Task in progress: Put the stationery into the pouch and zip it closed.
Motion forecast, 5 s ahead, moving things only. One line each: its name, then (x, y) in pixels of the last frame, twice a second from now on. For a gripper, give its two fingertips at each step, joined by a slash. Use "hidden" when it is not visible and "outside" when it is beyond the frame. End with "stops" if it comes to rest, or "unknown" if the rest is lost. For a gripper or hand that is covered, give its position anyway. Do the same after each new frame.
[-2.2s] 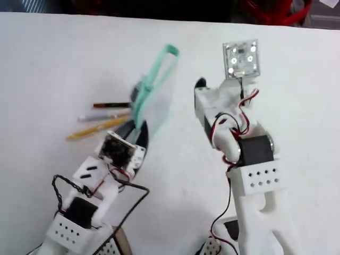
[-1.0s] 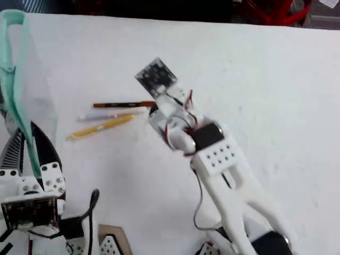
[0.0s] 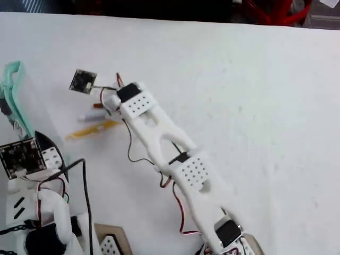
translucent pouch with teal zipper: (35, 123) (35, 125) (35, 125) (36, 125) (36, 125) (36, 125) (36, 125) (36, 125) (36, 125) (36, 125) (44, 121)
yellow pen: (100, 127) (101, 129) (101, 128) (101, 128) (101, 131) (103, 134) (103, 135) (102, 135) (101, 135) (101, 133) hidden
left gripper: (29, 134)/(36, 131) (28, 134)/(35, 131) (28, 134)/(35, 131) (28, 134)/(35, 131) (29, 134)/(36, 130) (30, 133)/(36, 130) (30, 133)/(37, 130) (30, 133)/(37, 130) (30, 133)/(37, 130) (30, 133)/(37, 130) (39, 131)/(46, 128)
right gripper: (114, 120)/(119, 109) (114, 124)/(117, 110) (114, 125)/(116, 110) (111, 126)/(113, 111) (109, 131)/(110, 117) (107, 137)/(107, 123) (107, 141)/(104, 126) (106, 140)/(104, 129) (105, 137)/(103, 131) (104, 136)/(103, 130) (108, 108)/(108, 102)

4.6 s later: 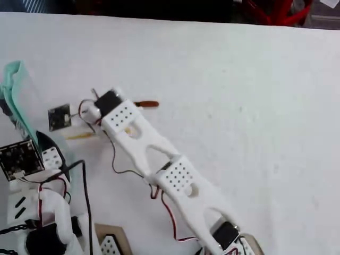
translucent pouch with teal zipper: (36, 125) (46, 120) (69, 99) (109, 106) (148, 112) (153, 123) (150, 134) (143, 133) (139, 130) (139, 131) (143, 132)
yellow pen: (101, 133) hidden (126, 16) (171, 23) (215, 29) (173, 42) (138, 45) (150, 35) (162, 75) (196, 95) (221, 93)
left gripper: (30, 133)/(37, 130) (41, 130)/(48, 127) (53, 120)/(65, 115) (91, 123)/(102, 121) (128, 127)/(138, 127) (132, 138)/(142, 139) (128, 147)/(144, 152) (117, 145)/(150, 157) (110, 141)/(150, 155) (110, 141)/(151, 155) (115, 142)/(154, 157)
right gripper: (104, 135)/(103, 130) (109, 101)/(109, 95) (146, 40)/(151, 34) (179, 48)/(188, 45) (213, 55)/(224, 55) (174, 64)/(184, 61) (143, 65)/(152, 60) (153, 57)/(163, 52) (173, 88)/(180, 81) (210, 102)/(213, 92) (233, 100)/(235, 89)

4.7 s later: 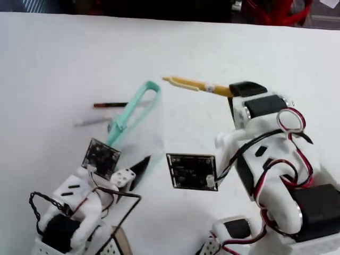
translucent pouch with teal zipper: (139, 131) (145, 133) (152, 136) (157, 138) (159, 139) (160, 135) (171, 142) (182, 149) (182, 148) (175, 142) (163, 133)
yellow pen: (215, 89) (225, 96) (235, 103) (242, 108) (239, 111) (224, 114) (221, 121) (218, 129) (205, 133) (186, 134) (166, 131)
left gripper: (110, 141)/(151, 155) (118, 142)/(156, 158) (125, 144)/(161, 161) (131, 144)/(166, 163) (134, 143)/(168, 163) (139, 147)/(173, 164) (150, 149)/(177, 168) (160, 152)/(181, 172) (161, 150)/(178, 169) (155, 147)/(170, 161) (143, 143)/(158, 150)
right gripper: (228, 97)/(230, 86) (237, 102)/(238, 92) (245, 108)/(246, 98) (251, 113)/(252, 104) (246, 116)/(248, 106) (234, 121)/(238, 112) (232, 128)/(236, 119) (230, 136)/(234, 127) (215, 127)/(221, 112) (191, 107)/(200, 82) (174, 94)/(185, 64)

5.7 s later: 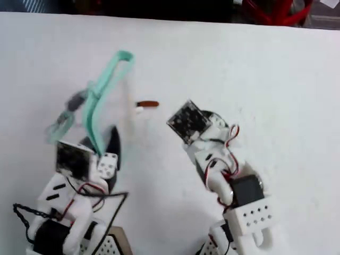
translucent pouch with teal zipper: (112, 108) (89, 101) (58, 99) (41, 107) (45, 120) (27, 130) (24, 135) (24, 135) (24, 135) (30, 132) (55, 113)
yellow pen: (128, 107) (102, 97) (71, 95) (57, 105) (58, 115) (35, 120) (31, 122) (31, 122) (31, 122) (37, 119) (70, 105)
brown and black marker: (126, 105) (126, 105) (126, 105) (126, 105) (126, 105) (126, 105) (126, 104) (128, 106) (131, 114) (136, 127) (177, 127)
left gripper: (95, 133)/(115, 125) (73, 126)/(89, 119) (42, 130)/(59, 119) (28, 138)/(45, 122) (33, 135)/(44, 122) (9, 143)/(20, 129) (2, 146)/(14, 132) (2, 146)/(14, 132) (2, 146)/(14, 132) (8, 143)/(20, 130) (37, 130)/(51, 116)
right gripper: (186, 117)/(200, 110) (187, 125)/(197, 119) (188, 130)/(195, 125) (184, 135)/(191, 129) (160, 140)/(167, 133) (125, 130)/(135, 122) (111, 121)/(123, 107) (109, 124)/(119, 106) (113, 125)/(120, 111) (124, 128)/(129, 118) (165, 125)/(169, 115)

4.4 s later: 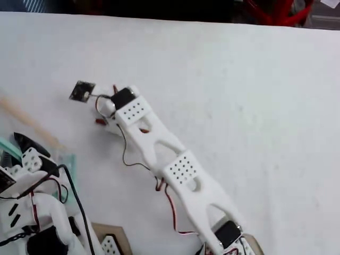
translucent pouch with teal zipper: (24, 135) (50, 117) (76, 99) (115, 85) (162, 74) (201, 79) (216, 85) (204, 113) (184, 116) (174, 109) (169, 107)
yellow pen: (31, 122) (63, 108) (95, 93) (132, 86) (171, 82) (199, 90) hidden (195, 126) hidden hidden (162, 122)
white and lavender pen: hidden hidden (222, 117) (238, 118) (265, 121) (268, 118) (264, 115) (261, 115) (265, 115) (267, 113) (267, 110)
brown and black marker: (127, 127) (169, 127) (210, 126) (241, 128) (263, 131) (267, 126) (262, 124) stops
left gripper: (2, 146)/(14, 132) (31, 132)/(45, 119) (60, 119)/(75, 105) (99, 103)/(114, 94) (144, 87)/(158, 84) (182, 92)/(191, 94) (196, 98)/(202, 105) (178, 121)/(187, 135) (155, 126)/(173, 137) (145, 124)/(168, 129) (142, 124)/(165, 127)
right gripper: (116, 129)/(121, 119) (157, 126)/(161, 116) (197, 123)/(202, 113) (230, 122)/(236, 113) (257, 123)/(265, 116) (261, 120)/(269, 114) (256, 118)/(265, 112) (253, 119)/(262, 112) (256, 113)/(264, 107) (257, 106)/(265, 102) (257, 101)/(264, 97)

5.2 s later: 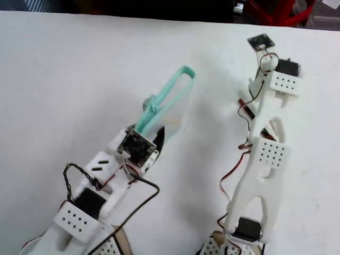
translucent pouch with teal zipper: (167, 107) (167, 107) (167, 107) (165, 107) (161, 108) (154, 108) (148, 107) (148, 106) (143, 103) (154, 108) (155, 108)
yellow pen: (162, 122) (162, 122) (162, 122) (161, 122) (159, 119) (156, 119) (154, 122) (153, 123) (147, 119) (154, 124) (155, 124)
white and lavender pen: (267, 109) (275, 93) (269, 78) (214, 64) (188, 61) (167, 64) (158, 84) (154, 117) (149, 120) (152, 126) (152, 126)
left gripper: (140, 124)/(164, 126) (140, 124)/(164, 126) (140, 124)/(164, 126) (138, 124)/(163, 126) (134, 123)/(161, 123) (124, 120)/(156, 119) (113, 115)/(150, 115) (114, 115)/(150, 115) (108, 110)/(143, 109) (132, 118)/(150, 119) (132, 118)/(151, 120)
right gripper: (257, 99)/(263, 96) (266, 84)/(273, 80) (260, 70)/(269, 66) (205, 62)/(220, 57) (180, 56)/(193, 53) (160, 58)/(171, 54) (152, 68)/(169, 60) (156, 66)/(190, 47) (190, 56)/(221, 45) (245, 110)/(268, 100) (245, 112)/(263, 104)

